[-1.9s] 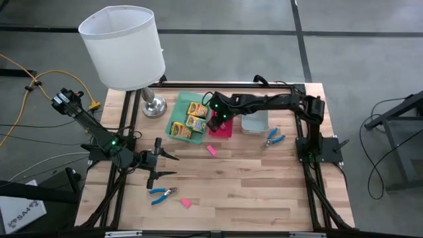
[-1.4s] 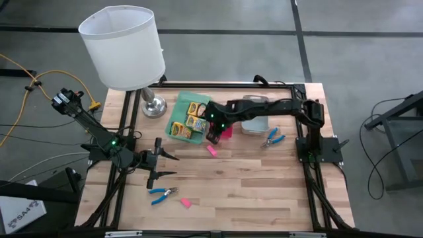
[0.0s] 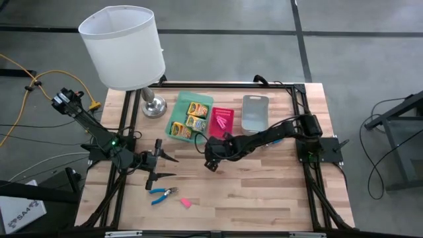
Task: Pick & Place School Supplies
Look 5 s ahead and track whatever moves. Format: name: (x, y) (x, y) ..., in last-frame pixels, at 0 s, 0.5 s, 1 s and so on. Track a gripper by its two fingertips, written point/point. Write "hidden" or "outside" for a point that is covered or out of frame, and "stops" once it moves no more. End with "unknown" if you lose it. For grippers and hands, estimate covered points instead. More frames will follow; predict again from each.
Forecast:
robot's right gripper: (211, 153)/(213, 149) (209, 153)/(213, 147) (209, 154)/(213, 149) (212, 154)/(216, 150) (211, 154)/(214, 150) (211, 154)/(214, 151) (211, 154)/(214, 151) (210, 154)/(212, 152) (206, 149)/(208, 147) (213, 134)/(215, 132) (216, 128)/(218, 126)

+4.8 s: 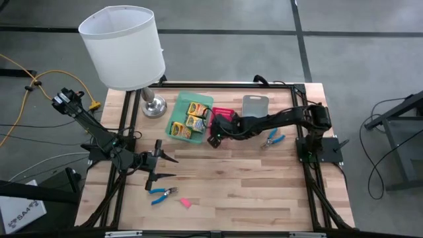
robot's left gripper: (179, 163)/(176, 175) (179, 163)/(176, 175) (179, 163)/(176, 175) (179, 163)/(176, 175) (179, 163)/(176, 175) (179, 163)/(176, 175) (179, 163)/(176, 175) (179, 164)/(176, 176) (178, 164)/(176, 176) (178, 167)/(174, 179) (175, 182)/(170, 192)
robot's right gripper: (215, 129)/(217, 127) (218, 128)/(220, 126) (219, 128)/(222, 126) (218, 128)/(220, 126) (218, 129)/(220, 127) (217, 129)/(221, 126) (216, 129)/(219, 125) (213, 127)/(216, 124) (208, 133)/(210, 129) (202, 159)/(203, 154) (206, 170)/(207, 164)

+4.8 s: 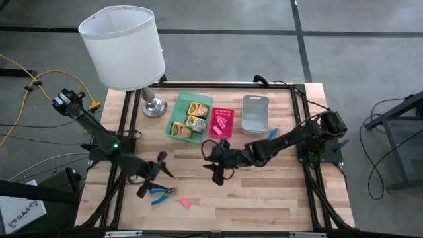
robot's left gripper: (174, 178)/(169, 189) (178, 186)/(172, 196) (179, 196)/(173, 205) (184, 198)/(178, 207) (186, 195)/(181, 204) (187, 196)/(182, 205) (187, 195)/(182, 204) (185, 197)/(180, 206) (183, 199)/(180, 206) stops
robot's right gripper: (203, 166)/(204, 161) (208, 174)/(209, 169) (210, 181)/(212, 175) (214, 189)/(215, 183) (215, 192)/(217, 186) stops

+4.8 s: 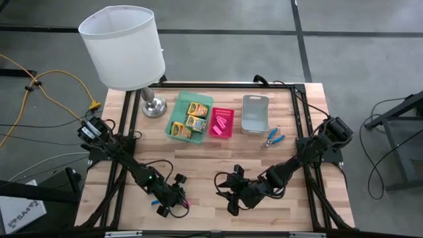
pink eraser: (186, 203) (190, 197) (194, 191) (198, 185) (203, 165) (209, 145) (216, 133) (219, 131) stops
robot's left gripper: (183, 200)/(181, 204) (183, 200)/(181, 204) (188, 196)/(186, 199) (196, 183)/(194, 186) (202, 167)/(201, 171) (207, 144)/(206, 147) (213, 130)/(212, 134) (217, 127)/(216, 130) stops

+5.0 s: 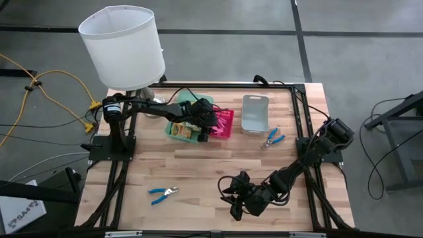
robot's left gripper: (217, 126)/(216, 131) (220, 125)/(220, 131) (214, 128)/(213, 134) (207, 149)/(204, 155) (185, 177)/(183, 183) (168, 186)/(167, 192) (160, 195)/(163, 201) (160, 198)/(162, 204) (155, 196)/(158, 202) stops
robot's right gripper: (221, 199)/(223, 193) (221, 199)/(223, 193) (224, 192)/(227, 186) (226, 185)/(229, 180) (225, 186)/(227, 181) (225, 187)/(227, 182) (226, 191)/(228, 186) (227, 193)/(228, 188) stops

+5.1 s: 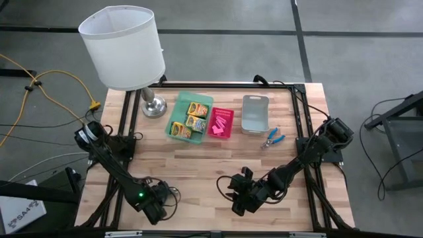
blue-handled pliers: (163, 194) hidden hidden hidden hidden (192, 206) (193, 214) (195, 223) (196, 222) (199, 219) (200, 218)
robot's left gripper: (156, 197)/(158, 202) (154, 197)/(156, 202) (154, 199)/(155, 201) (159, 199)/(159, 201) (174, 202)/(174, 204) (188, 214)/(187, 215) (194, 223)/(192, 224) (192, 226)/(190, 228) (193, 227)/(191, 228) (195, 224)/(193, 226) (196, 222)/(194, 223)
robot's right gripper: (226, 195)/(228, 189) (226, 195)/(228, 189) (226, 195)/(228, 189) (226, 195)/(228, 189) (226, 195)/(228, 189) (221, 195)/(222, 189) (213, 202)/(213, 195) (211, 207)/(209, 200) (209, 210)/(207, 202) stops

